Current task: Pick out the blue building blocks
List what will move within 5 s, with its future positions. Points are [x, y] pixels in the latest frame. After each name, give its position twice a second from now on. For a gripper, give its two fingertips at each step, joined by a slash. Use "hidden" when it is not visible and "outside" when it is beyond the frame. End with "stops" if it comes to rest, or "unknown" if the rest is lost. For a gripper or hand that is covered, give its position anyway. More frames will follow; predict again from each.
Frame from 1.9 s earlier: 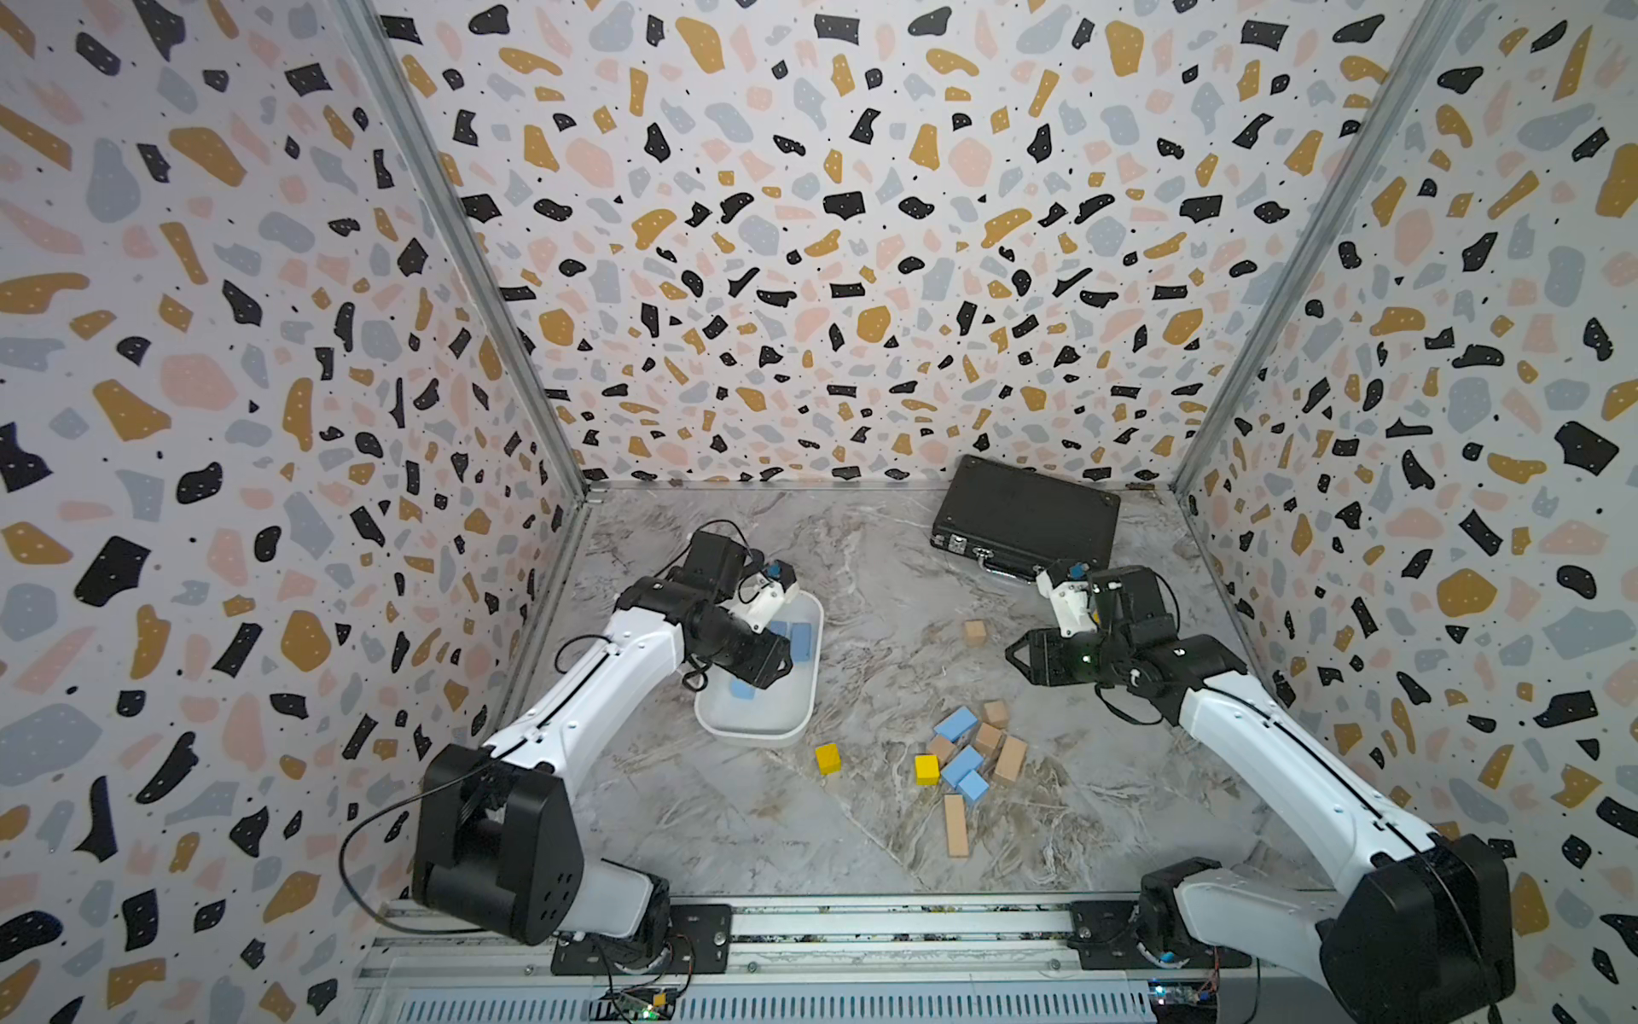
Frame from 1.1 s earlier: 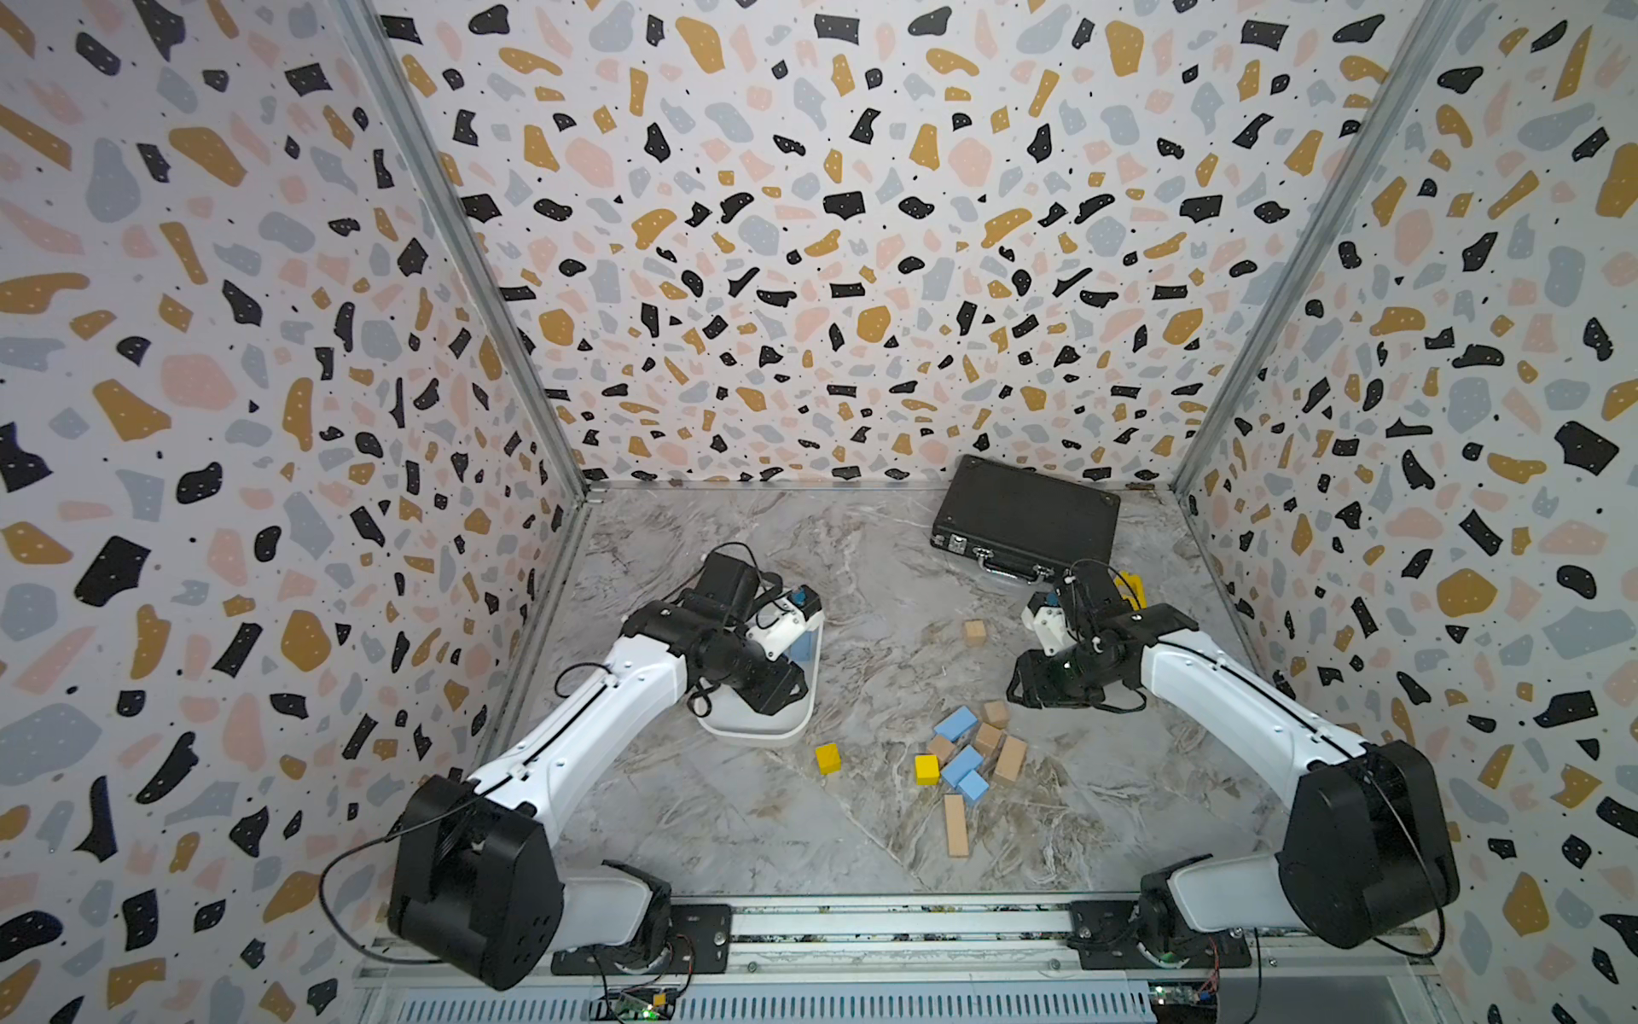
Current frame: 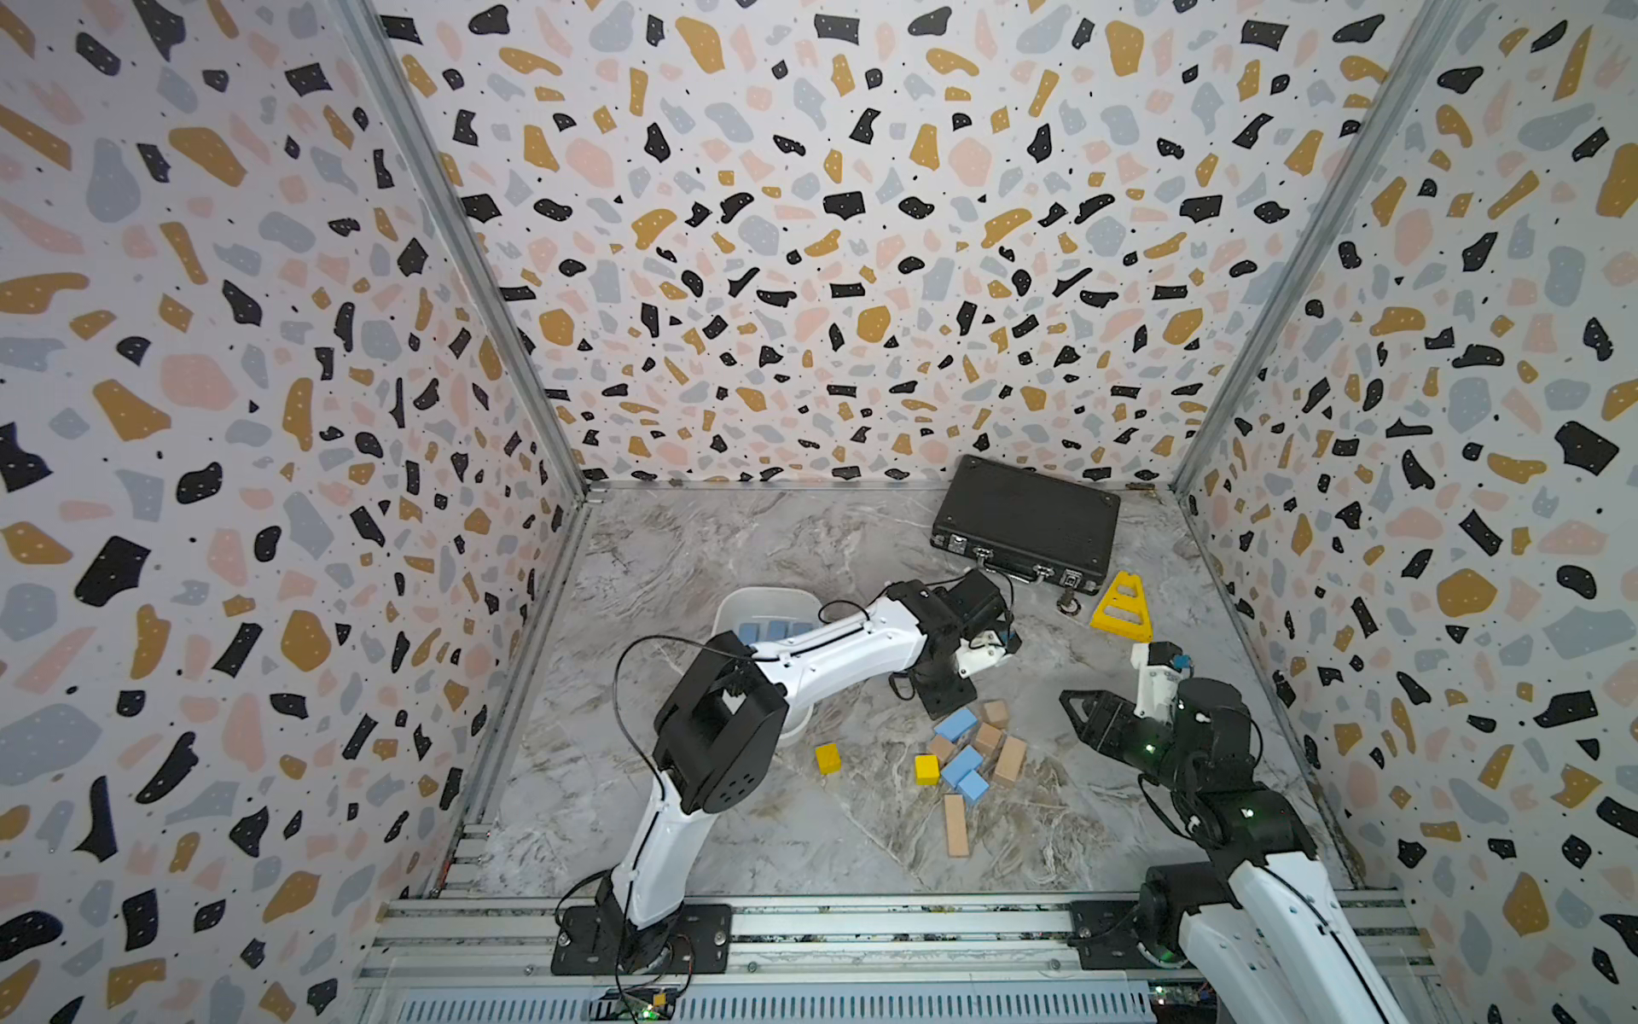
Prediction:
blue rectangular block: [957, 724] [957, 724] hidden hidden hidden hidden hidden hidden [765, 689] stops
left gripper: [942, 719]/[973, 699] [952, 737]/[980, 719] [955, 740]/[983, 722] [955, 740]/[981, 724] [955, 740]/[980, 724] [882, 685]/[906, 670] [781, 686]/[801, 676] [765, 689]/[791, 686] [758, 690]/[784, 690] [752, 691]/[783, 691] [748, 678]/[781, 681]
right gripper: [1062, 694]/[1077, 732] [1062, 691]/[1077, 732] [1062, 691]/[1077, 732] [1062, 691]/[1077, 732] [1062, 691]/[1077, 732] [1038, 681]/[1057, 718] [993, 671]/[1019, 707] stops

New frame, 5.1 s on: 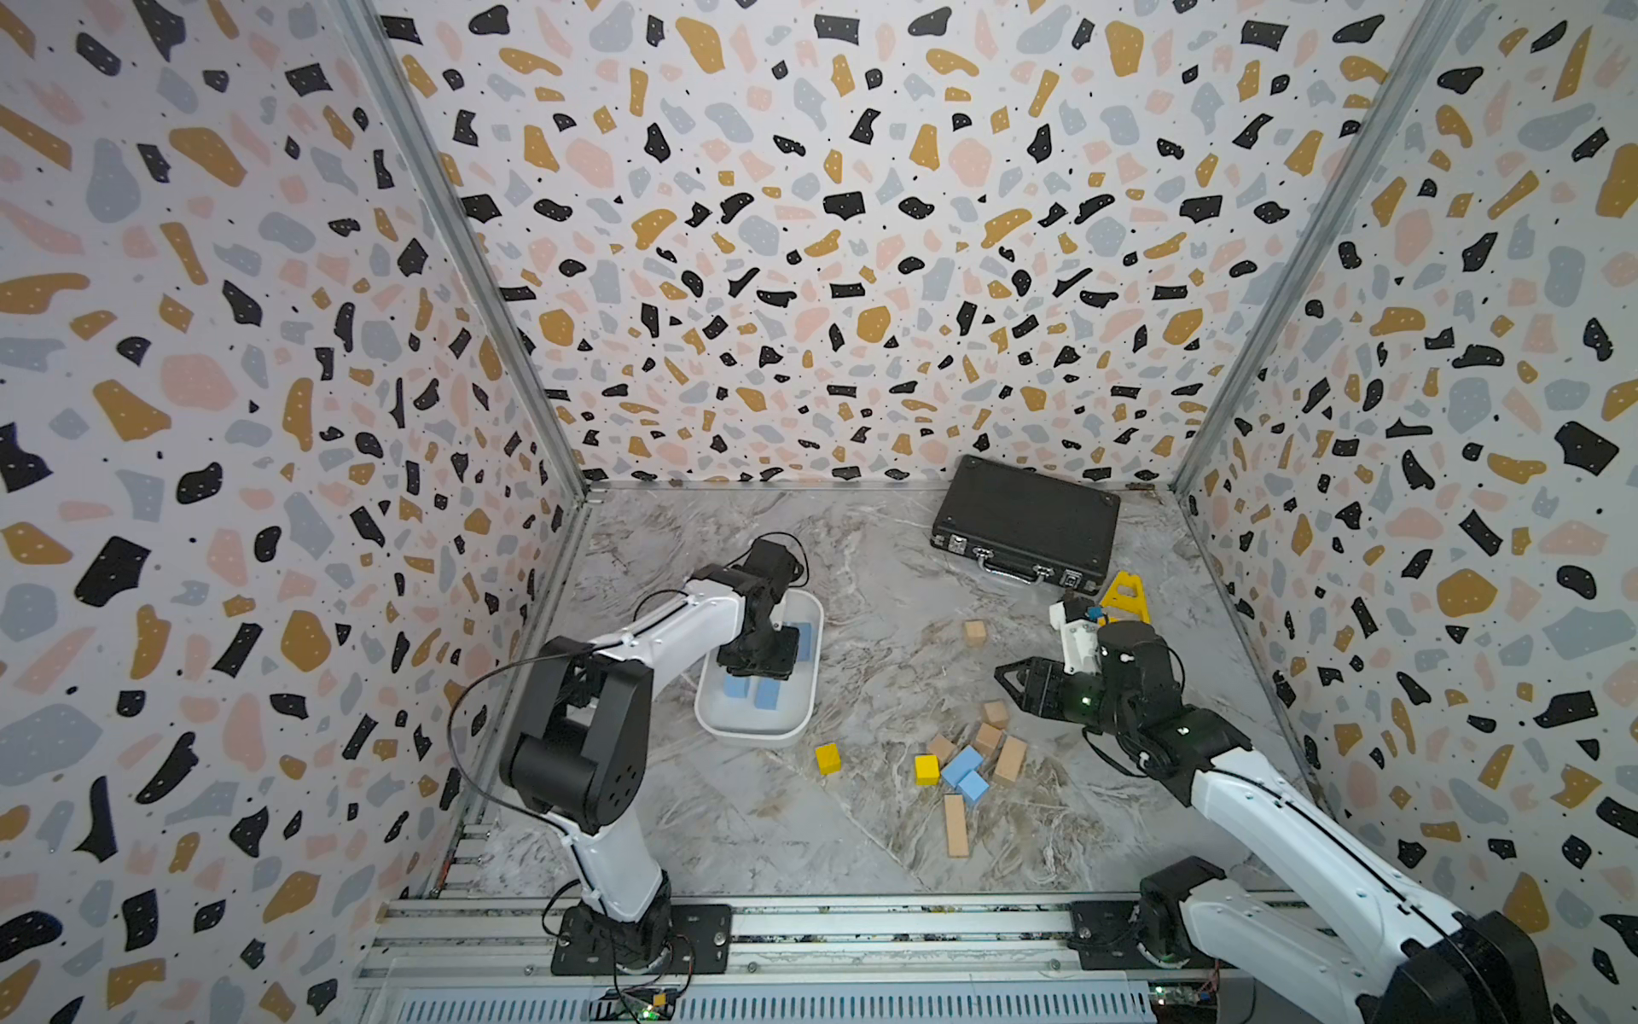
left gripper: [747, 676]/[781, 678] [773, 668]/[799, 648] [768, 676]/[791, 653] [742, 663]/[755, 627] [737, 660]/[747, 622] [731, 660]/[738, 621] [716, 658]/[718, 617] [698, 653]/[694, 614] [679, 649]/[670, 610] stops
right gripper: [996, 668]/[1019, 707] [1006, 719]/[1021, 748] [975, 760]/[993, 786] [958, 775]/[982, 794] [955, 778]/[980, 793] [944, 752]/[966, 766] [901, 720]/[923, 737] [842, 697]/[865, 715] [782, 673]/[807, 693] [769, 672]/[794, 692] [768, 672]/[795, 692]

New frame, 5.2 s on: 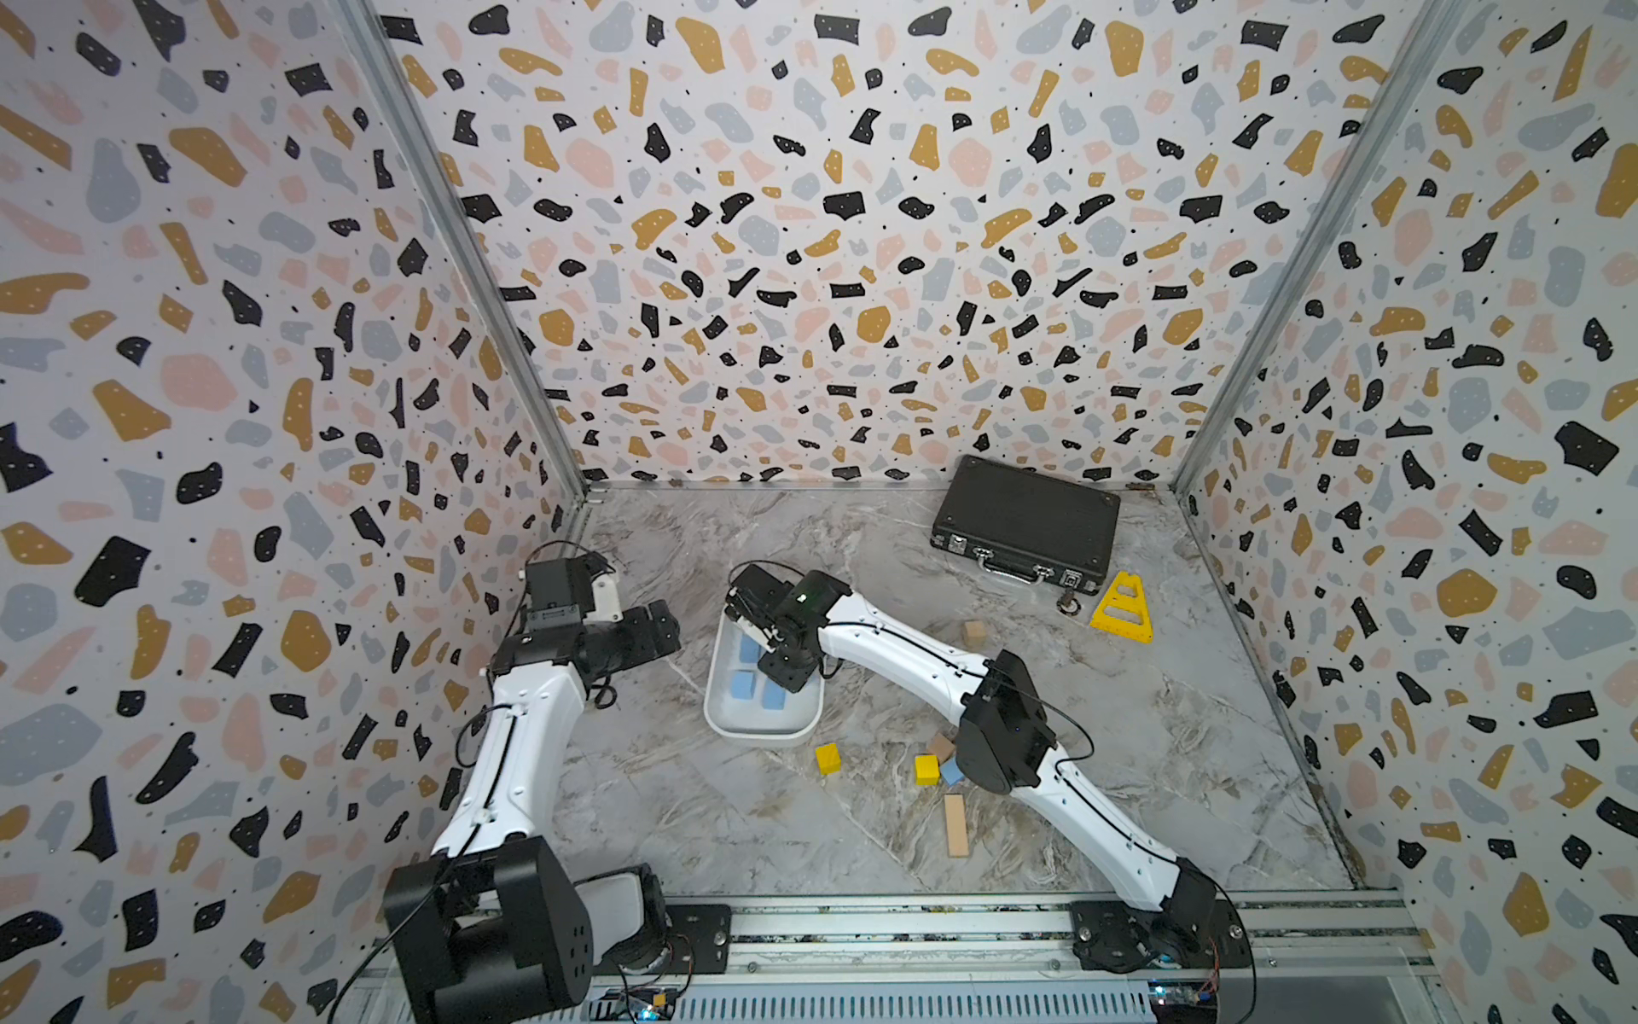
left gripper: [681, 648]/[668, 609] [729, 662]/[731, 630] [777, 677]/[794, 651] [836, 703]/[863, 680] [910, 746]/[941, 723] [970, 781]/[1004, 757] [972, 781]/[1005, 756] [975, 783]/[1010, 758] [976, 789]/[1012, 763] [969, 786]/[1000, 764] [962, 782]/[989, 764]
right gripper: [768, 671]/[796, 691] [840, 666]/[863, 692] [912, 661]/[930, 693] [977, 666]/[991, 704] [1034, 686]/[1045, 728] [1080, 701]/[1088, 748] [1082, 701]/[1090, 748] [1092, 703]/[1099, 750] stops

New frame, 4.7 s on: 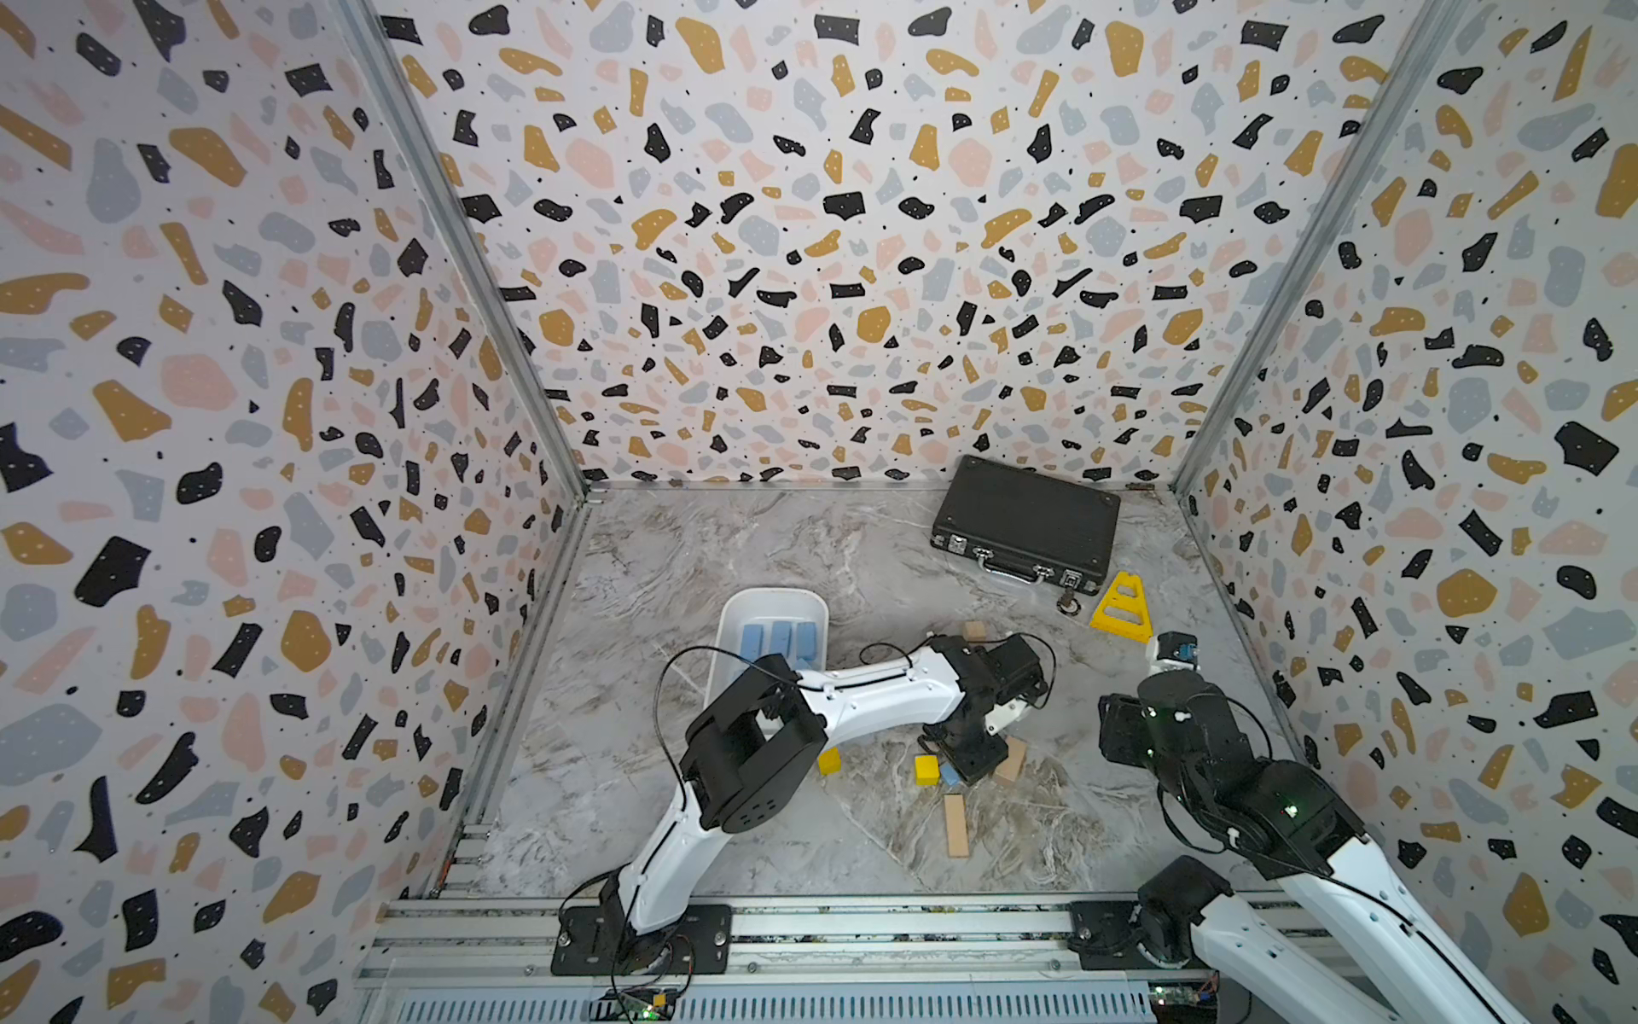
blue rectangular block: [960, 765] [957, 765] hidden hidden hidden [783, 712] stops
left gripper: [965, 783]/[993, 763] [960, 781]/[986, 765] [952, 766]/[981, 752] [890, 743]/[919, 732] [784, 721]/[809, 713] [774, 718]/[798, 710] [770, 722]/[796, 714] [770, 696]/[801, 686] [747, 693]/[761, 669] [723, 690]/[720, 652] [714, 679]/[706, 638]
right gripper: [1101, 704]/[1106, 753] [1101, 704]/[1106, 753] [1099, 704]/[1106, 753] [1092, 702]/[1099, 750] [1081, 697]/[1086, 744] [1077, 693]/[1082, 741] [1075, 691]/[1080, 740] [1065, 689]/[1072, 735] [1074, 675]/[1078, 716] [1084, 661]/[1083, 696] [1078, 644]/[1076, 677]

